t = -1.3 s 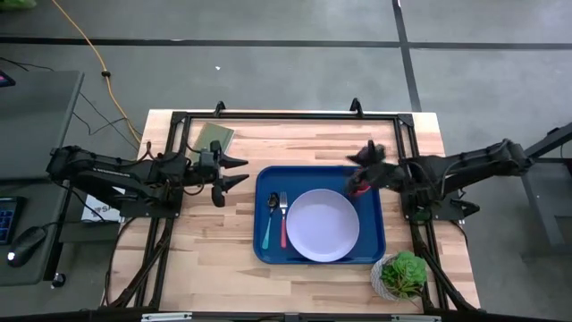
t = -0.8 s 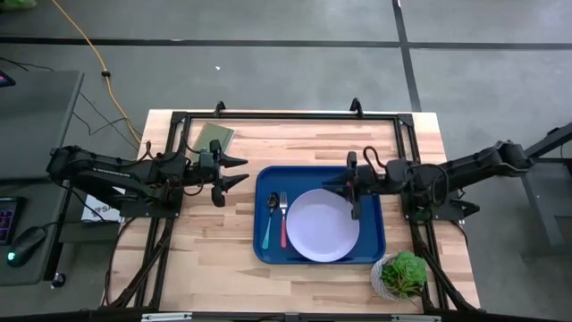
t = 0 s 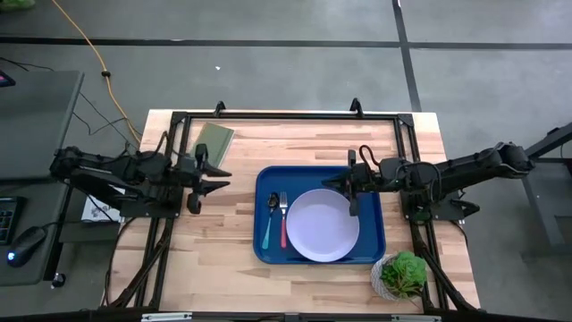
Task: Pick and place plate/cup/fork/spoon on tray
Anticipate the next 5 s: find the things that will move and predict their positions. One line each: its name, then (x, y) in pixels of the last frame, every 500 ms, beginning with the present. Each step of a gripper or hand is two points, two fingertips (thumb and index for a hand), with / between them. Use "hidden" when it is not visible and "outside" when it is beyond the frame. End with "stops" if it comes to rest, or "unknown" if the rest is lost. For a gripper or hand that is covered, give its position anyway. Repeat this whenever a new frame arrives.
robot's right gripper: (321, 183)/(321, 183) (321, 183)/(321, 183) (322, 185)/(322, 185) (322, 186)/(322, 186) (340, 180)/(340, 180) (359, 174)/(359, 174) (356, 179)/(356, 179) (354, 187)/(354, 187) stops

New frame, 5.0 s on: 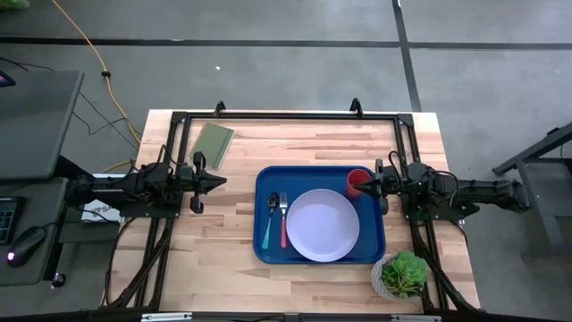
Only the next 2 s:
human hand: outside outside outside (0, 248)/(16, 236) (1, 248)/(28, 230)

